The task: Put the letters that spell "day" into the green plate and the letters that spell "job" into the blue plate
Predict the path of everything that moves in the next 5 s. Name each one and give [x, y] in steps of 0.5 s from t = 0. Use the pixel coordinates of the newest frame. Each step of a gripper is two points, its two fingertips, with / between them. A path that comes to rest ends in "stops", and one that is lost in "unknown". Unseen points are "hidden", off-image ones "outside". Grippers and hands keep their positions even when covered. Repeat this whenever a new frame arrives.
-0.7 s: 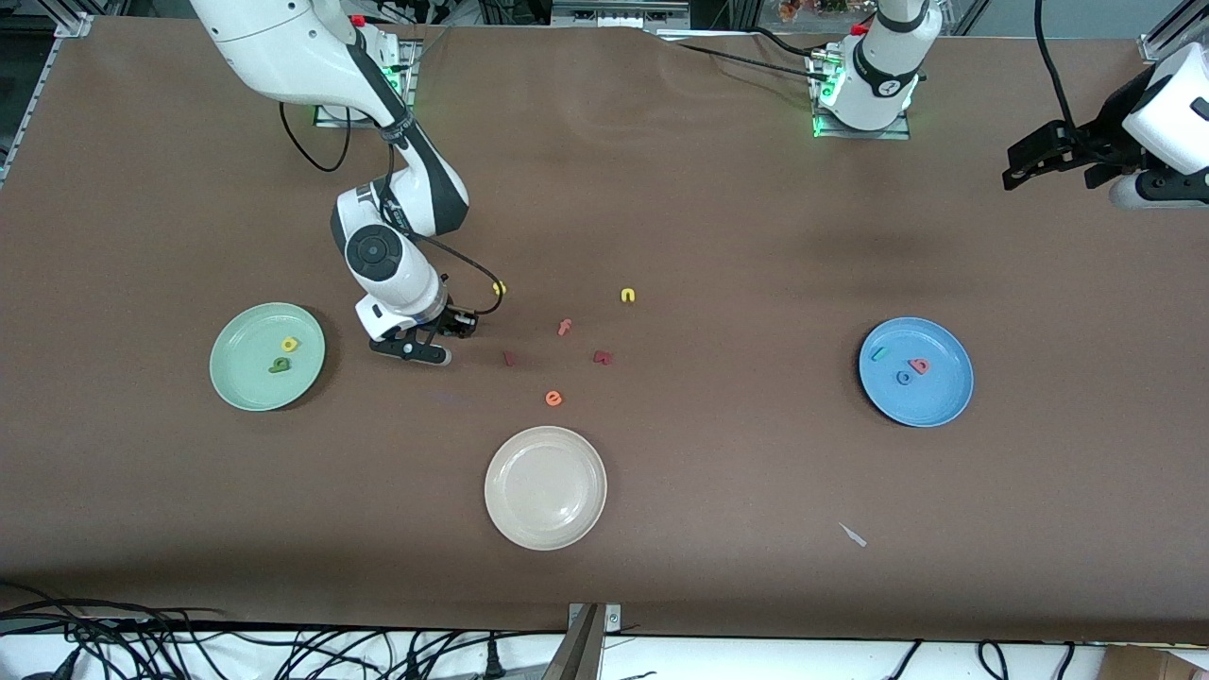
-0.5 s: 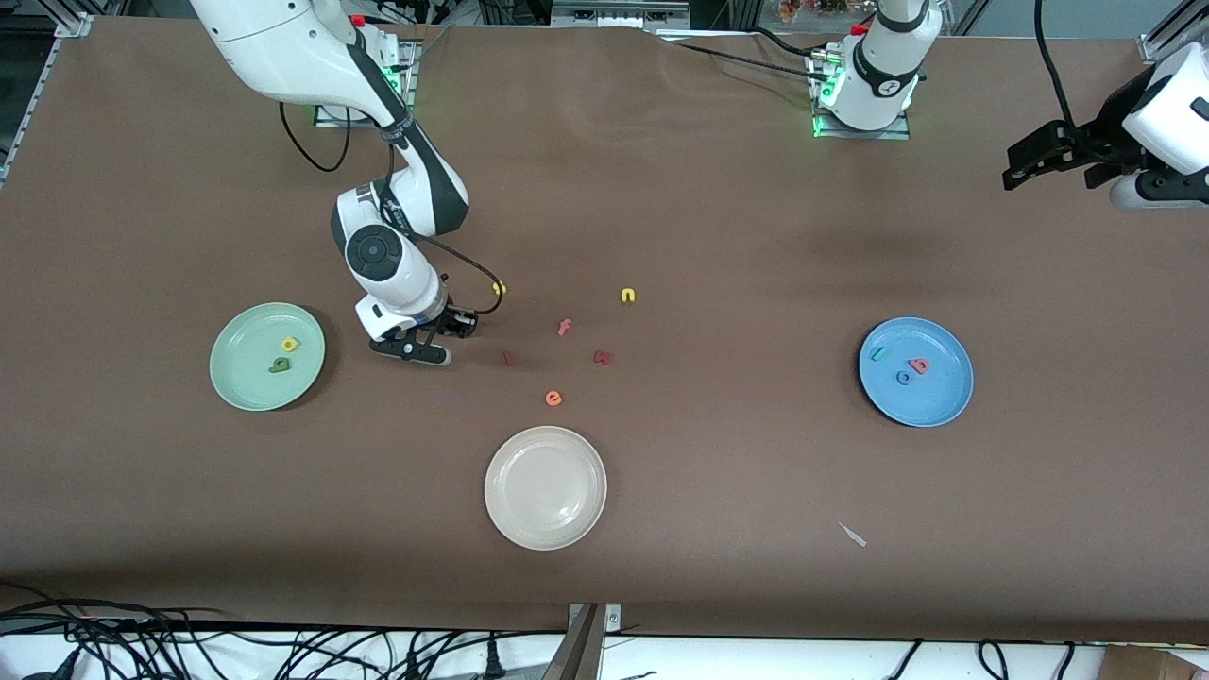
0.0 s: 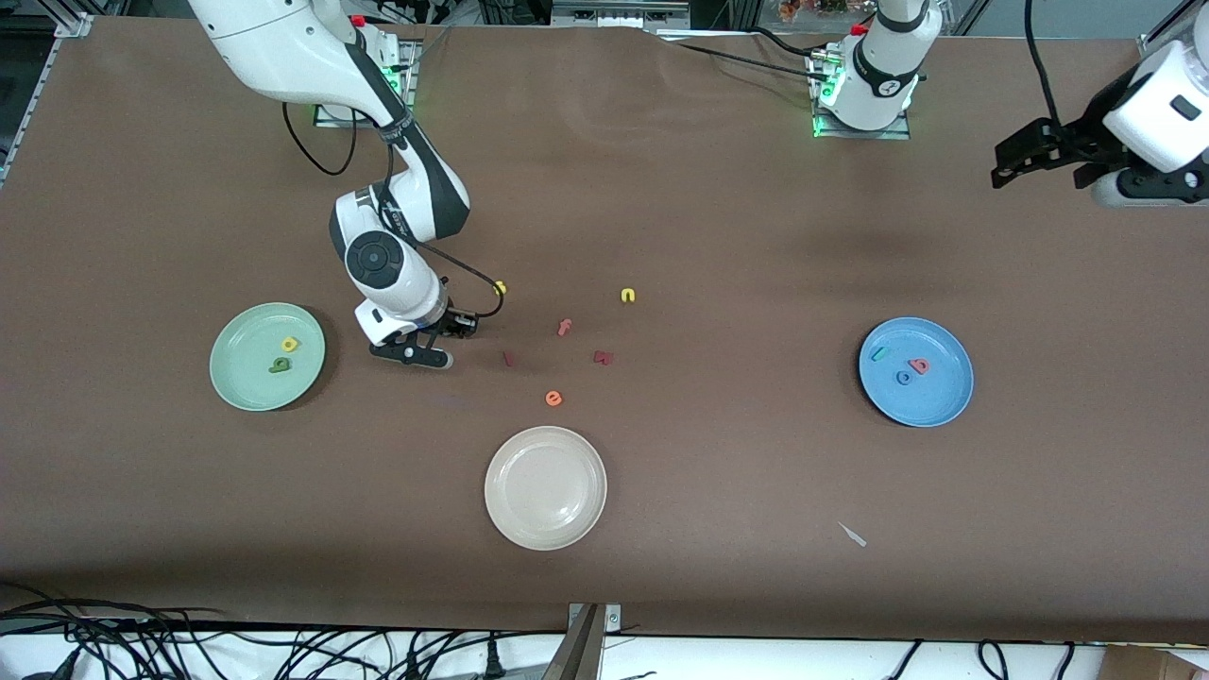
robot's left gripper: [996, 179]/[1071, 180] [986, 175]/[1063, 178] [989, 181]/[1066, 183] [987, 188]/[1063, 190] [983, 186]/[1059, 189] [982, 185]/[1058, 188] [967, 181]/[1044, 186] [966, 180]/[1042, 185] [972, 181]/[1049, 186] [980, 183]/[1057, 186] [985, 188]/[1061, 190]
robot's right gripper: [442, 331]/[460, 334] [415, 337]/[434, 339] [330, 344]/[350, 342] [256, 344]/[278, 341] [246, 345]/[299, 337] [273, 325]/[329, 320] [265, 292]/[328, 286] [187, 250]/[262, 241] [138, 221]/[213, 217] [149, 231]/[222, 226] [151, 235]/[224, 231]

